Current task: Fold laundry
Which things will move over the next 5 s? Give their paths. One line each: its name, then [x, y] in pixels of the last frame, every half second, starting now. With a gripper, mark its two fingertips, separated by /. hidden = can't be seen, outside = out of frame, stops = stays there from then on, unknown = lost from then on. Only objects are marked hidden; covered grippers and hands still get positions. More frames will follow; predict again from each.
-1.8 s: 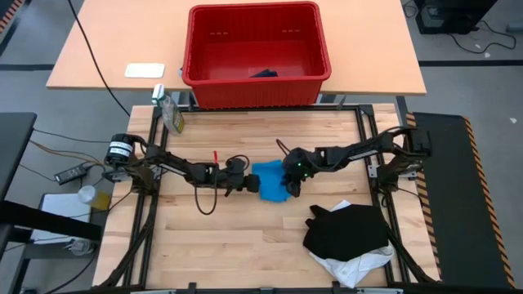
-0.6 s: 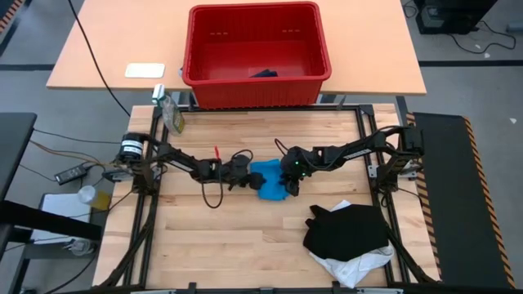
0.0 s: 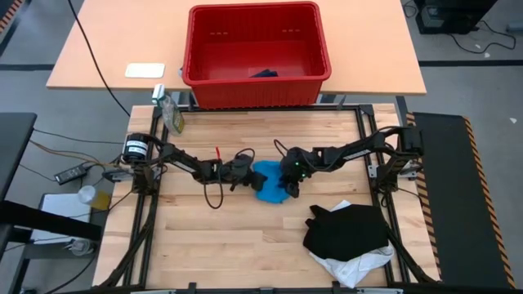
bright blue folded cloth: [272, 181] [290, 191] [308, 201] [337, 236] [351, 233] [350, 238] [349, 231] [347, 234] [346, 233] [344, 232] [343, 229]
robot's left gripper: [264, 176]/[268, 178] [277, 183]/[277, 183] [303, 190]/[303, 190] [333, 226]/[333, 226] [354, 222]/[354, 222] [346, 233]/[347, 235] [343, 222]/[346, 229] [341, 232]/[341, 243] [329, 228]/[329, 239] [330, 224]/[328, 237] [328, 219]/[328, 232]
robot's right gripper: [279, 188]/[279, 182] [299, 177]/[299, 171] [324, 143]/[324, 138] [353, 113]/[350, 107] [359, 109]/[355, 104] [352, 113]/[349, 108] [353, 114]/[349, 109] [352, 114]/[348, 109] [351, 114]/[348, 109] [356, 169]/[350, 165] [361, 199]/[360, 199]

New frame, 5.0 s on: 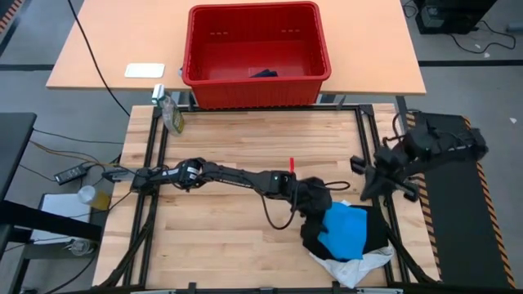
robot's left gripper: [328, 219]/[328, 232] [327, 216]/[328, 228] [328, 215]/[328, 227] [325, 215]/[326, 227] [313, 202]/[313, 216] [315, 200]/[314, 209] [308, 201]/[307, 209] [292, 180]/[293, 189] [259, 155]/[260, 162] [241, 157]/[242, 164] [228, 118]/[232, 122]
robot's right gripper: [361, 199]/[360, 199] [346, 224]/[345, 224] [351, 228]/[351, 228] [345, 243]/[345, 243] [347, 244]/[347, 243] [347, 236]/[346, 236] [338, 211]/[338, 210] [323, 195]/[323, 194] [289, 138]/[289, 138] [260, 113]/[260, 112] [255, 74]/[256, 73]

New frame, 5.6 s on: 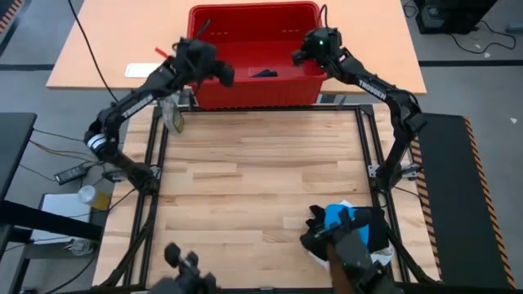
navy garment: [257, 82] [258, 83] [258, 88] [253, 99] [249, 104] [249, 104] [250, 104] [251, 104] [252, 97] [253, 75] [251, 78]
red plastic basket: [257, 54] [257, 55] [260, 59] [261, 70] [261, 74] stops
robot's left gripper: [226, 65]/[232, 68] [208, 57]/[215, 61] [211, 64]/[217, 68] [215, 59]/[221, 63] [216, 63]/[222, 67] [232, 74]/[238, 78] [226, 86]/[237, 91] [220, 103]/[229, 109] [235, 89]/[236, 89] [241, 49]/[242, 50] [240, 58]/[241, 60]
robot's right gripper: [301, 43]/[308, 40] [307, 51]/[313, 45] [293, 71]/[297, 65] [269, 95]/[270, 89] [264, 92]/[266, 86] [265, 82]/[268, 77] [262, 85]/[264, 80] [261, 83]/[262, 78] [261, 82]/[263, 77] [272, 69]/[274, 63] [277, 77]/[279, 71]

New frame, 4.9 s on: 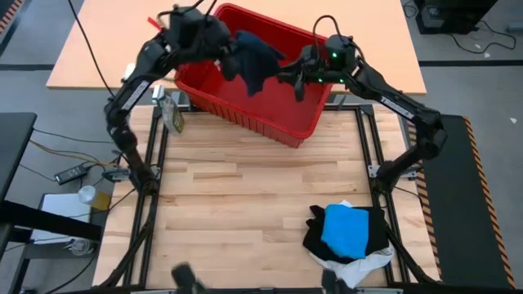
navy garment: [253, 60] [242, 129] [226, 190] [226, 195] [230, 185] [234, 179] [230, 181] [229, 181] [228, 181] [232, 178] [242, 151]
red plastic basket: [261, 74] [261, 74] [261, 74] [262, 69] [267, 54] stops
robot's left gripper: [241, 44]/[242, 45] [236, 115]/[236, 116] [217, 173]/[218, 174] [215, 177]/[215, 178] [216, 168]/[217, 169] [216, 160]/[220, 165] [203, 170]/[210, 181] [199, 164]/[204, 172] [201, 167]/[206, 173] [203, 169]/[208, 175] [201, 150]/[203, 157]
robot's right gripper: [275, 76]/[277, 70] [269, 117]/[270, 111] [247, 157]/[247, 151] [257, 141]/[259, 135] [267, 113]/[269, 109] [255, 137]/[257, 133] [253, 169]/[253, 164] [228, 162]/[230, 153] [214, 167]/[215, 155] [224, 169]/[224, 169] [235, 128]/[235, 127]

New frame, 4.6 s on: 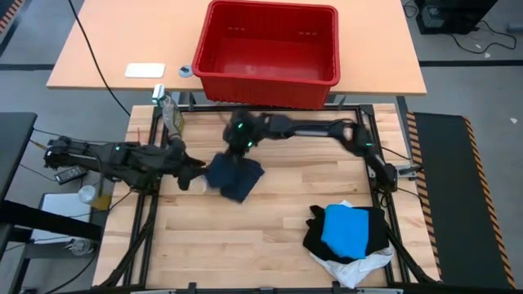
navy garment: [234, 176] [244, 141] [261, 139] [239, 167] [237, 180] [237, 179] [240, 178] [250, 175] [251, 174] [249, 171] [249, 170]
robot's left gripper: [206, 165]/[209, 171] [201, 149]/[204, 156] [204, 144]/[209, 150] [203, 144]/[209, 150] [205, 160]/[209, 168] [223, 189]/[221, 199] [235, 201]/[234, 204] [250, 191]/[250, 191] [255, 185]/[255, 185] [257, 180]/[257, 180] [247, 175]/[250, 185]
robot's right gripper: [223, 160]/[223, 160] [243, 121]/[243, 121] [251, 119]/[251, 119] [243, 177]/[242, 173] [246, 180]/[245, 172] [252, 178]/[252, 170] [263, 176]/[264, 166] [264, 187]/[265, 177] [260, 190]/[261, 177] [258, 187]/[258, 182] [259, 182]/[259, 181]

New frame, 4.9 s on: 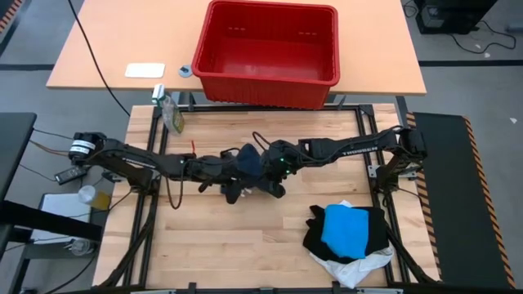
navy garment: [248, 170] [251, 169] [251, 169] [252, 169] [252, 169] [252, 169] [253, 173] [252, 168] [249, 143] [250, 158] [253, 200]
robot's left gripper: [250, 176]/[253, 184] [230, 181]/[233, 195] [227, 186]/[231, 199] [222, 184]/[226, 194] [222, 178]/[232, 192] [229, 178]/[237, 189] [236, 189]/[236, 190] [235, 170]/[235, 170] [225, 104]/[225, 104] [232, 168]/[232, 168] [233, 191]/[233, 191]
robot's right gripper: [259, 182]/[259, 181] [257, 176]/[257, 175] [256, 174]/[256, 173] [258, 176]/[258, 175] [256, 173]/[256, 173] [256, 174]/[256, 173] [256, 176]/[256, 175] [261, 159]/[260, 158] [263, 104]/[263, 103] [270, 166]/[270, 165] [272, 185]/[272, 183]

